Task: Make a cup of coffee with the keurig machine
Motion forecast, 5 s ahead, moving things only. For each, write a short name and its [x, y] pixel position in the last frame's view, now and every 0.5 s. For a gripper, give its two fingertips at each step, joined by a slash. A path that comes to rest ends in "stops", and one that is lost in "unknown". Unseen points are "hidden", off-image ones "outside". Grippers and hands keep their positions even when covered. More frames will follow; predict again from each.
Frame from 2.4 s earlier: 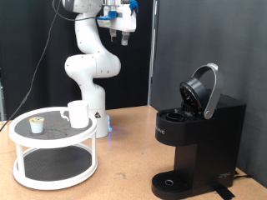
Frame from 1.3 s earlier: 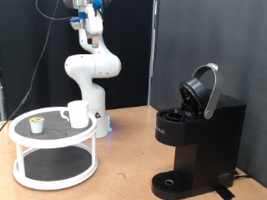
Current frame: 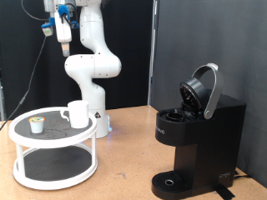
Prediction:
gripper: [65, 51]/[66, 55] [52, 51]/[52, 55] [43, 53]/[43, 57] [41, 54]/[41, 58] [34, 65]/[35, 70] [32, 86]/[32, 92] [32, 99]/[32, 105] [33, 107]/[33, 114] [33, 114]/[33, 121] [35, 118]/[36, 125] [36, 118]/[37, 126]

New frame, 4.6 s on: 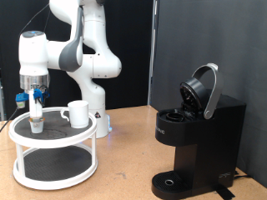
white coffee pod with orange rim: [37, 125] [37, 125] [37, 122] [37, 105] [47, 95] [64, 89] [87, 79] [102, 73] [122, 71] [144, 69] [162, 68]
gripper: [35, 118]/[36, 125] [37, 119]/[37, 126] [37, 118]/[38, 122] [36, 98]/[37, 102] [45, 93]/[46, 97] [66, 84]/[68, 88] [84, 77]/[86, 80] [102, 70]/[104, 73] [121, 65]/[123, 68] [144, 65]/[147, 68] [160, 65]/[164, 67]

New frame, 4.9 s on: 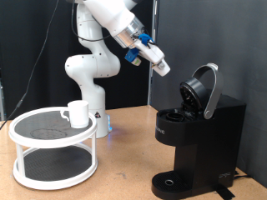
white coffee pod with orange rim: [161, 67] [168, 70] [174, 73] [172, 90] [171, 102] [171, 108] [174, 112] [175, 112] stops
gripper: [158, 65]/[162, 67] [169, 65]/[174, 68] [170, 69]/[174, 72] [167, 86]/[171, 89] [168, 98]/[172, 102] [168, 104]/[172, 109] [167, 105]/[173, 111] [165, 96]/[174, 104] [161, 91]/[170, 99] [162, 100]/[171, 108] [164, 102]/[172, 111]

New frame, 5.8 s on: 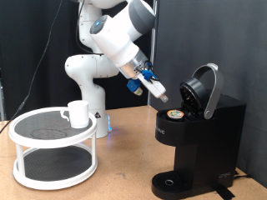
gripper: [156, 92]/[164, 99] [156, 77]/[163, 81] [159, 54]/[166, 56] [159, 43]/[167, 44] [169, 40]/[182, 36] [176, 38]/[192, 36] [182, 35]/[200, 35] [193, 37]/[210, 39] [199, 38]/[215, 39] [206, 40]/[221, 42] [212, 43]/[226, 45]

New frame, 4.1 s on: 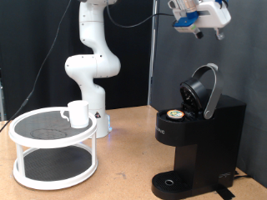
black Keurig lid with silver handle: [201, 91] [201, 91] [201, 91] [201, 91] [201, 91] [201, 91] [201, 91] [199, 91] [195, 93] [191, 95] [189, 98]
gripper: [202, 38]/[218, 39] [207, 40]/[222, 43] [213, 44]/[227, 46] [214, 49]/[228, 52] [217, 54]/[222, 55] [216, 61]/[216, 61] [214, 64]/[214, 64] [210, 63]/[210, 63] [200, 62]/[200, 62] [189, 69]/[189, 69] [180, 75]/[180, 75]

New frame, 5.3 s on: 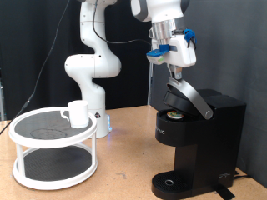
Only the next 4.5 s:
black Keurig lid with silver handle: [188, 100] [186, 104] [185, 107] stops
gripper: [176, 78]/[176, 78] [167, 88]/[167, 88] [160, 102]/[160, 102] [158, 112]/[158, 112] [158, 113]/[158, 113] [159, 109]/[159, 109] [159, 97]/[159, 97] [162, 91]/[162, 91] [146, 89]/[146, 89] [136, 88]/[136, 88]

